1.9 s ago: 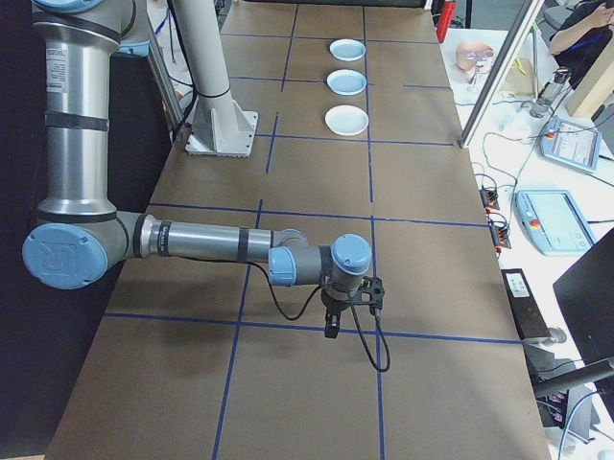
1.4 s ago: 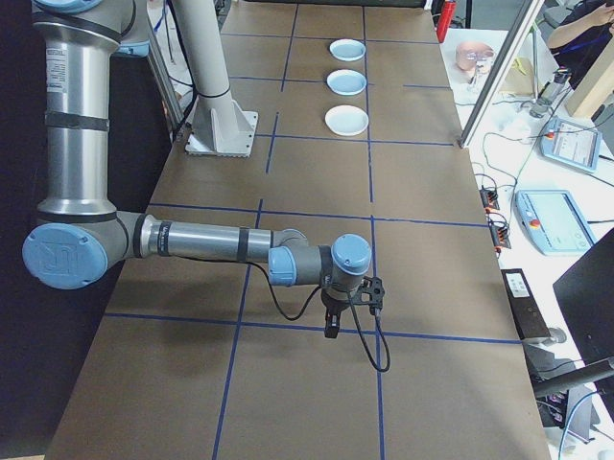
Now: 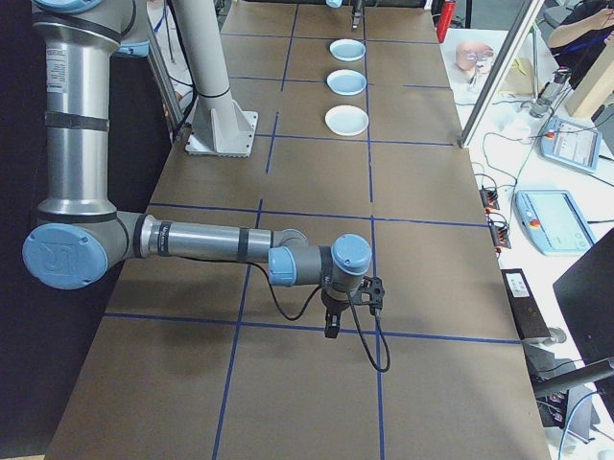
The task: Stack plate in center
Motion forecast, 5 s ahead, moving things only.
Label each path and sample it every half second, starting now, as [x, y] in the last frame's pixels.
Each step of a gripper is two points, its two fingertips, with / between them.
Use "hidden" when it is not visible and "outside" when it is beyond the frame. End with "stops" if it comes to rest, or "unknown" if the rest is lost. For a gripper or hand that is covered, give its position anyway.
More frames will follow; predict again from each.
light blue plate: [347, 50] [347, 50] [347, 50] [347, 50] [348, 47] [350, 44] [349, 53] [348, 66] [347, 78] stops
right gripper: [354, 31]/[354, 28] [351, 37]/[351, 34] [347, 43]/[347, 40] [346, 44]/[346, 42] [347, 41]/[347, 39] [350, 37]/[350, 35] [349, 46]/[349, 44] [348, 57]/[348, 55] [347, 68]/[347, 66] stops

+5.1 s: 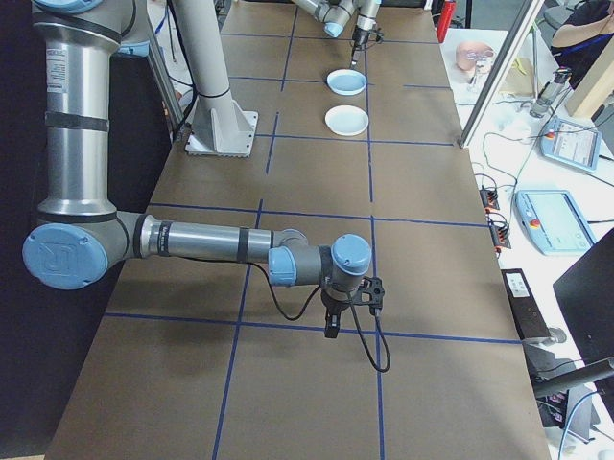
white plate: [346, 120] [346, 120] [346, 120] [346, 120] [346, 120] [347, 120] [348, 121] [349, 114] [350, 97] [351, 79] [349, 74]
right gripper: [352, 69]/[352, 65] [356, 82]/[356, 78] [354, 92]/[354, 88] [351, 100]/[351, 96] [347, 108]/[347, 105] [346, 110]/[346, 107] [346, 111]/[346, 108] [346, 104]/[346, 102] [347, 86]/[347, 84] [348, 68]/[348, 67] [347, 63]/[347, 61]

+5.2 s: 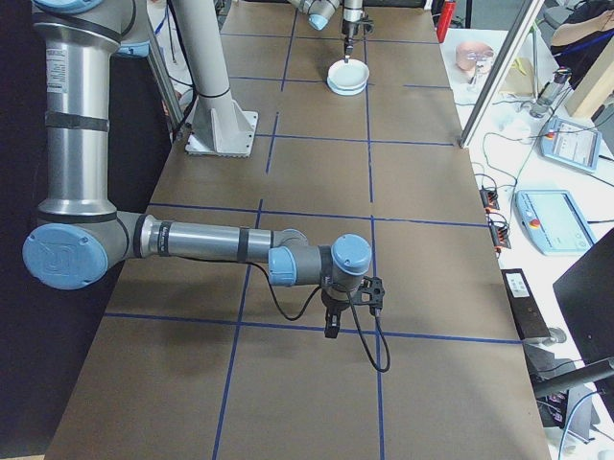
right gripper: [346, 63]/[346, 61] [346, 64]/[346, 62] [346, 65]/[346, 63] [349, 51]/[349, 49] [353, 34]/[353, 31] [357, 18]/[357, 15] outside outside outside outside outside

